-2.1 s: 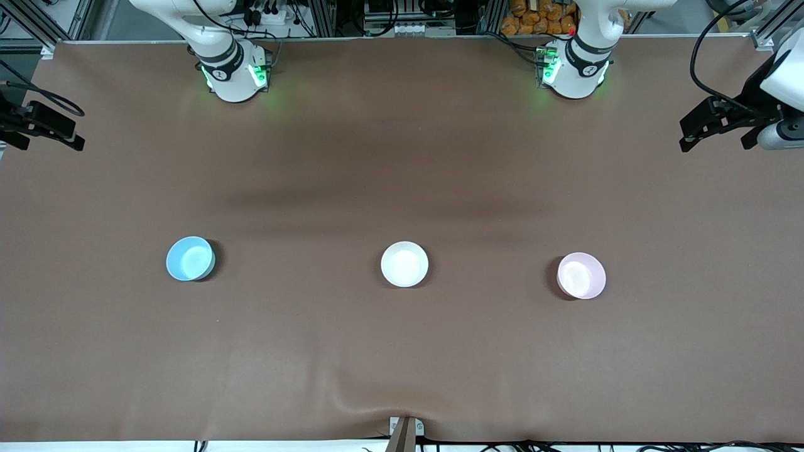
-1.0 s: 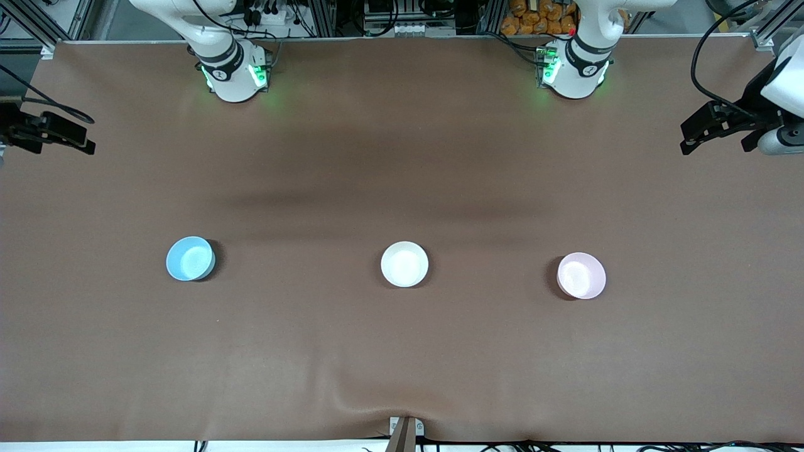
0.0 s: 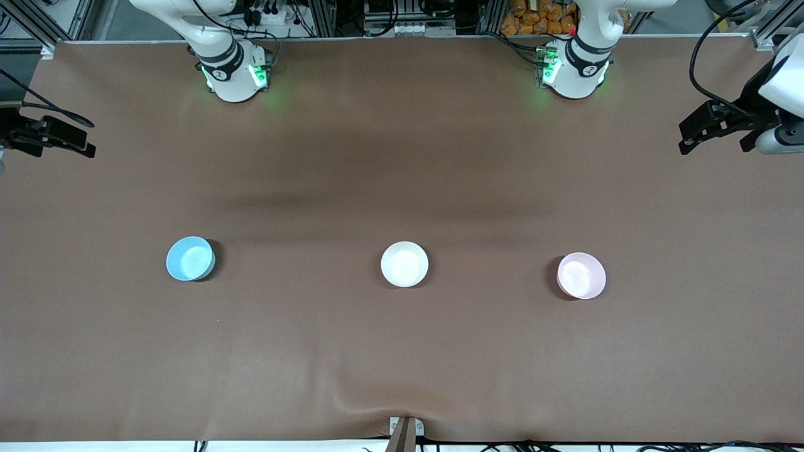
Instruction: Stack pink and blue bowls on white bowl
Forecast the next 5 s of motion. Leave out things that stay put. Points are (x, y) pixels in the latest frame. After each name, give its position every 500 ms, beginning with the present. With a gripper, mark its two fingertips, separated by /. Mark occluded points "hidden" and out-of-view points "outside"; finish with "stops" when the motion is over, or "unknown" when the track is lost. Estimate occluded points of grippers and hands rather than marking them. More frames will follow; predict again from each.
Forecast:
robot's left gripper: (683, 151)/(739, 147) (684, 151)/(739, 147) (685, 153)/(741, 150) (692, 155)/(748, 150) (691, 156)/(747, 152) (680, 167)/(733, 163) (660, 210)/(706, 205) (639, 250)/(679, 245) (620, 269)/(657, 265) (606, 274)/(638, 269) (594, 275)/(618, 271)
robot's right gripper: (44, 152)/(92, 152) (45, 153)/(94, 154) (47, 154)/(95, 155) (48, 156)/(96, 157) (50, 157)/(97, 158) (50, 159)/(98, 160) (52, 160)/(99, 161) stops

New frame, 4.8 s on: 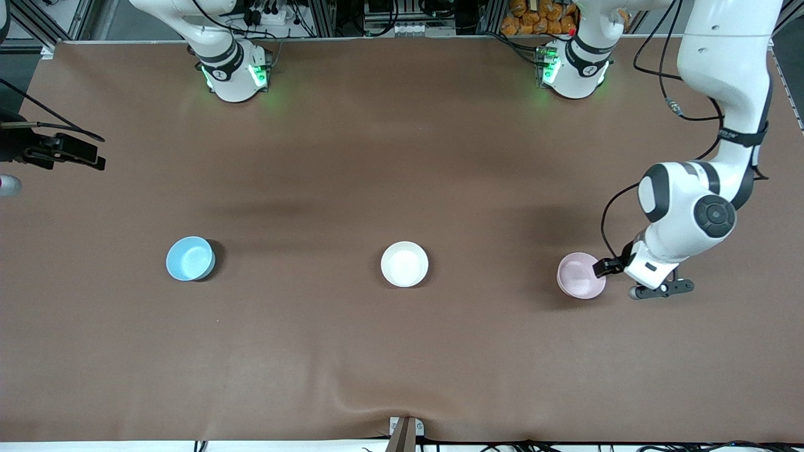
pink bowl: (582, 275) (573, 274) (564, 273) (527, 245) (483, 227) (440, 234) (414, 250) (406, 257) (405, 260) stops
robot's left gripper: (599, 275)/(628, 270) (597, 274)/(608, 272) (586, 273)/(587, 273) (541, 243)/(542, 243) (512, 227)/(514, 227) (449, 234)/(450, 234) (431, 251)/(432, 251) (424, 254)/(425, 254) (423, 258)/(425, 258) (408, 257)/(428, 254) (461, 246)/(499, 239)
robot's right gripper: (55, 164)/(102, 165) (55, 164)/(102, 165) (58, 166)/(105, 167) (61, 173)/(108, 173) (89, 209)/(132, 209) (130, 240)/(168, 240) (143, 257)/(177, 259) (151, 257)/(182, 258) (166, 257)/(178, 257) (171, 256)/(172, 256) (181, 263)/(182, 263)

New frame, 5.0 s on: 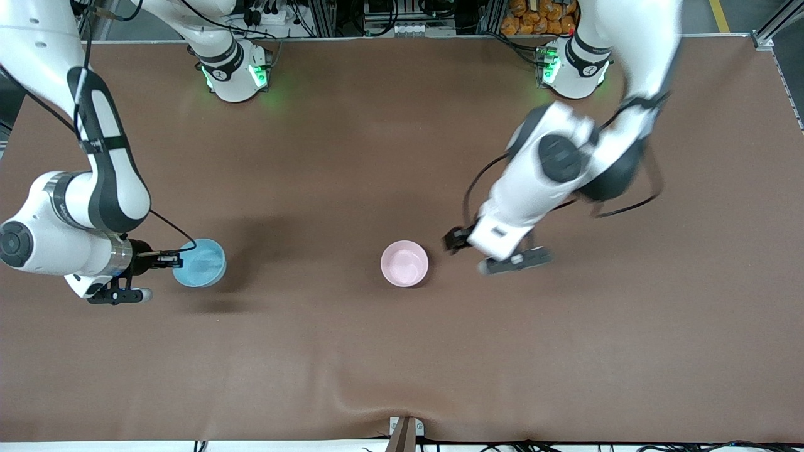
blue bowl: (199, 262) (264, 263) (321, 265) (367, 266) (391, 262) (400, 259) stops
robot's left gripper: (455, 249)/(493, 242) (552, 199)/(599, 192) (622, 180)/(672, 173) (641, 171)/(693, 164) (646, 171)/(697, 163) (647, 171)/(698, 163) (642, 170)/(693, 163) (642, 170)/(693, 164) (645, 170)/(697, 165) stops
robot's right gripper: (179, 262)/(180, 262) (240, 264)/(241, 264) (301, 259)/(302, 259) (353, 259)/(354, 259) (376, 253)/(377, 253) (381, 249)/(382, 249) (387, 248)/(388, 248) (383, 251)/(384, 251) (383, 251)/(384, 251) (376, 248)/(391, 254) (361, 249)/(390, 261)

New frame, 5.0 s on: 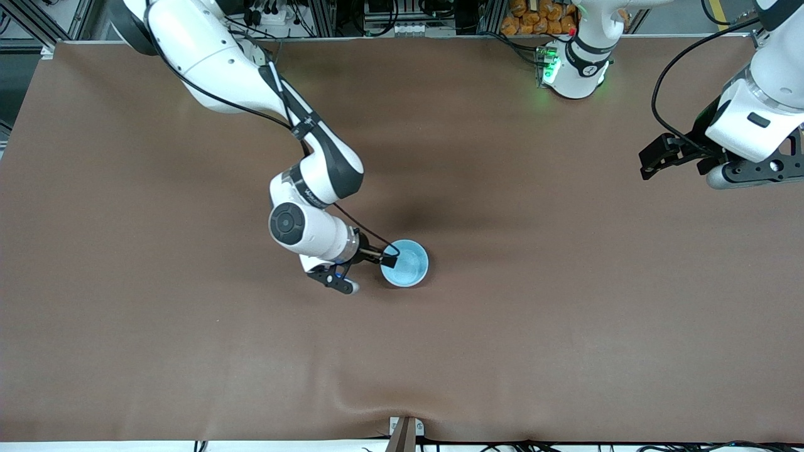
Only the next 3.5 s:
robot's left gripper: (645, 175)/(697, 170) (645, 176)/(696, 171) (649, 178)/(700, 172) (652, 178)/(703, 172) (662, 176)/(715, 169) (673, 169)/(728, 161) (679, 164)/(733, 158) (681, 157)/(735, 152)
robot's right gripper: (363, 249)/(392, 260) (300, 253)/(332, 265) (174, 229)/(211, 231) (49, 174)/(98, 169) (44, 146)/(95, 146) (52, 148)/(103, 148) (53, 150)/(104, 150) (53, 156)/(104, 157)

